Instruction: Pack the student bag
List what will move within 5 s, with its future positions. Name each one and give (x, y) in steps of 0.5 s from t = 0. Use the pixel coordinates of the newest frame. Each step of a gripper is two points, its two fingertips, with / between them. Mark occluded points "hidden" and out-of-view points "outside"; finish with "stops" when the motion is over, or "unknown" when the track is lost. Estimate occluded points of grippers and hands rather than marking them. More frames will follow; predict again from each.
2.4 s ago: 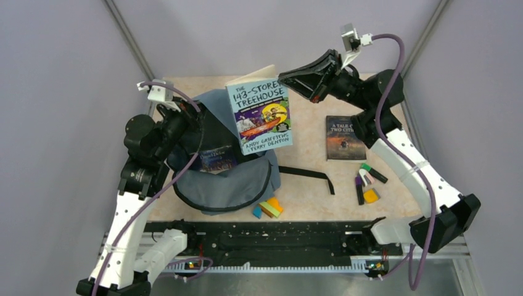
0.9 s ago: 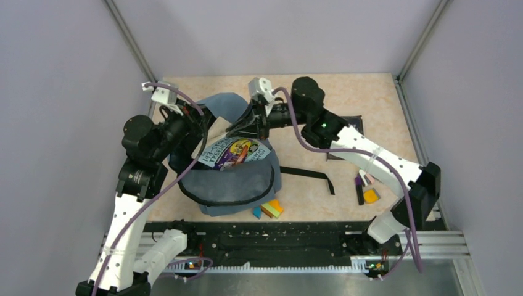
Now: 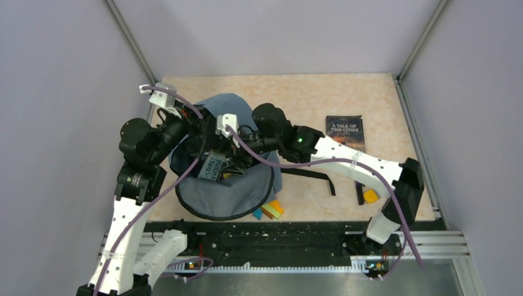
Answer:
A Tale of Two Cities book: (346, 137) (346, 137) (346, 137) (346, 137) (346, 137) (340, 135) (335, 132) (332, 128) stops
robot's left gripper: (213, 106)/(213, 106) (209, 106)/(209, 106) (203, 106)/(203, 106) (203, 105)/(203, 105) (203, 105)/(203, 105) (203, 105)/(203, 105) (202, 105)/(202, 105) (185, 98)/(211, 106) (196, 74)/(222, 87) (289, 84)/(309, 92) (299, 108)/(319, 111)
robot's right gripper: (218, 170)/(219, 151) (239, 148)/(250, 121) (329, 118)/(353, 119) (352, 146)/(372, 156) (348, 149)/(364, 157) (348, 144)/(359, 150) (345, 146)/(350, 150) (345, 140)/(346, 140) (350, 129)/(350, 129) (343, 131)/(356, 140) (340, 134)/(353, 142)

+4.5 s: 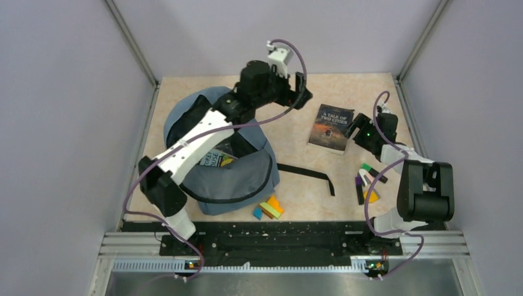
blue-grey backpack: (220, 152) (219, 151) (219, 148) (218, 143) stops
A Tale of Two Cities book: (332, 128) (332, 128) (332, 128) (332, 128) (327, 127) (312, 128) (304, 129) stops
robot's left gripper: (291, 87)/(311, 95) (299, 109)/(319, 111) (303, 132)/(321, 132) (308, 138)/(325, 137) (311, 140)/(321, 138) (319, 118)/(328, 117) (296, 120)/(313, 120) (281, 128)/(298, 127) (283, 132)/(293, 132) stops
robot's right gripper: (343, 132)/(356, 140) (340, 134)/(353, 142) (338, 133)/(351, 141) (334, 132)/(346, 138) (334, 129)/(343, 134) (314, 135)/(322, 138) (313, 134)/(326, 139) (313, 126)/(324, 131) (311, 127)/(319, 132) (310, 120)/(316, 125) (307, 128)/(311, 131)

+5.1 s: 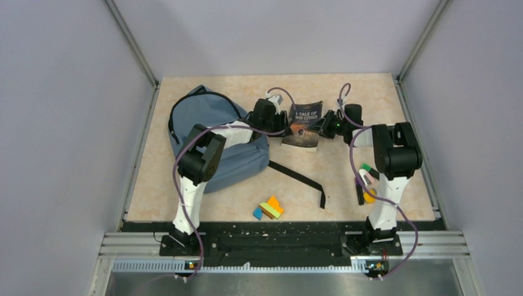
A Tale of Two Cities book: (302, 126) (307, 120) (295, 115) (273, 132) (264, 138) (260, 142) (272, 140) (302, 131) (308, 132) (310, 136) (312, 136)
robot's left gripper: (285, 133)/(294, 134) (274, 103)/(291, 107) (263, 113)/(276, 118) (263, 123)/(268, 126) (258, 132)/(260, 133) (255, 138)/(257, 140) (252, 135)/(254, 138) (197, 109)/(217, 109) (158, 121)/(178, 113) (166, 119)/(182, 113) (182, 90)/(182, 90)
robot's right gripper: (308, 129)/(309, 130) (312, 120)/(314, 121) (299, 119)/(300, 118) (282, 135)/(282, 133) (278, 131)/(285, 118) (267, 147)/(268, 132) (264, 145)/(264, 142) (303, 132)/(307, 131) (310, 134)/(314, 132) (312, 137)/(316, 136) (314, 137)/(317, 136)

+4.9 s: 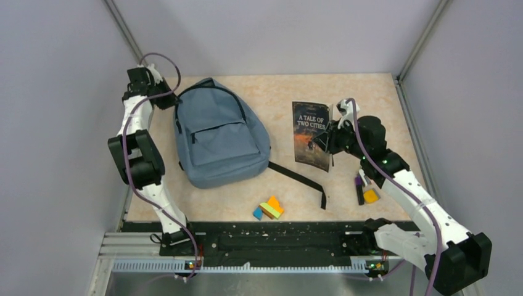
blue-grey backpack: (220, 135) (221, 121) (224, 116) (219, 119) (223, 125) (230, 132) stops
A Tale of Two Cities book: (312, 136) (304, 129) (293, 119) (275, 105) (279, 106) (291, 111) (289, 108) (272, 111) (264, 120) (260, 129) (258, 131)
robot's left gripper: (181, 101)/(181, 101) (197, 62)/(197, 62) (202, 103)/(202, 103) (204, 116)/(204, 116) (209, 121)/(209, 121) (231, 139)/(231, 139) (235, 147)/(235, 147) (237, 150)/(237, 150) (232, 144)/(241, 154) (199, 116)/(222, 129) (189, 105)/(216, 108)
robot's right gripper: (313, 137)/(317, 136) (311, 136)/(314, 134) (299, 123)/(302, 119) (280, 107)/(283, 101) (281, 127)/(283, 122) (287, 123)/(290, 119) (302, 102)/(306, 99) (268, 115)/(270, 112) (262, 131)/(264, 128) (261, 139)/(264, 137) (263, 137)/(266, 135)

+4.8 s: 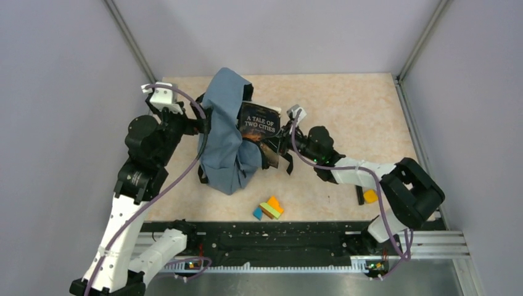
blue-grey backpack: (228, 134) (230, 134) (230, 134) (222, 134) (219, 135) (216, 137) (208, 137) stops
A Tale of Two Cities book: (259, 133) (256, 127) (251, 122) (241, 120) (239, 121) (239, 124) (224, 124) (220, 125) (228, 126) (252, 130) (258, 132)
robot's left gripper: (184, 103)/(212, 106) (213, 109)/(213, 109) (225, 117)/(225, 117) (222, 119)/(222, 119) (209, 114)/(209, 114) (202, 118)/(202, 118) (208, 122)/(208, 122) (200, 124)/(200, 124) (198, 121)/(198, 121) stops
robot's right gripper: (261, 138)/(264, 136) (262, 129)/(265, 127) (247, 116)/(251, 116) (227, 117)/(232, 117) (235, 122)/(239, 122) (239, 123)/(242, 123) (214, 123)/(218, 122) (205, 132)/(226, 128) (221, 126)/(244, 119) (251, 128)/(273, 123) (265, 137)/(285, 135)

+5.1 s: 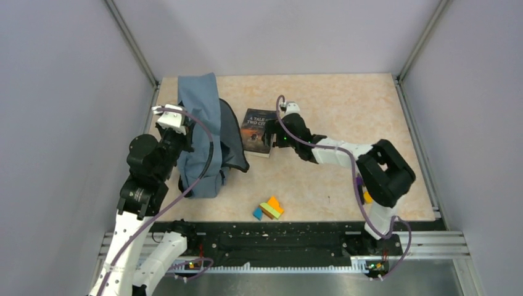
A Tale of Two Cities book: (258, 132) (258, 132) (260, 133) (296, 138) (304, 142) (306, 144) (305, 144) (305, 143) (310, 138) (319, 132) (328, 127)
robot's left gripper: (194, 120)/(194, 120) (167, 112)/(184, 113) (158, 59)/(188, 63) (273, 78)/(293, 87) (289, 106)/(308, 111) (290, 122)/(307, 125) (287, 133)/(301, 135) (287, 137)/(297, 138) (287, 133)/(300, 135) (278, 102)/(295, 107) (281, 130)/(296, 131)
robot's right gripper: (263, 137)/(283, 135) (261, 130)/(278, 128) (272, 124)/(273, 124) (314, 133)/(314, 134) (326, 133)/(340, 136) (320, 124)/(331, 127) (317, 120)/(324, 121) (315, 127)/(321, 128) (315, 128)/(315, 128) (319, 108)/(319, 108) (323, 99)/(323, 99)

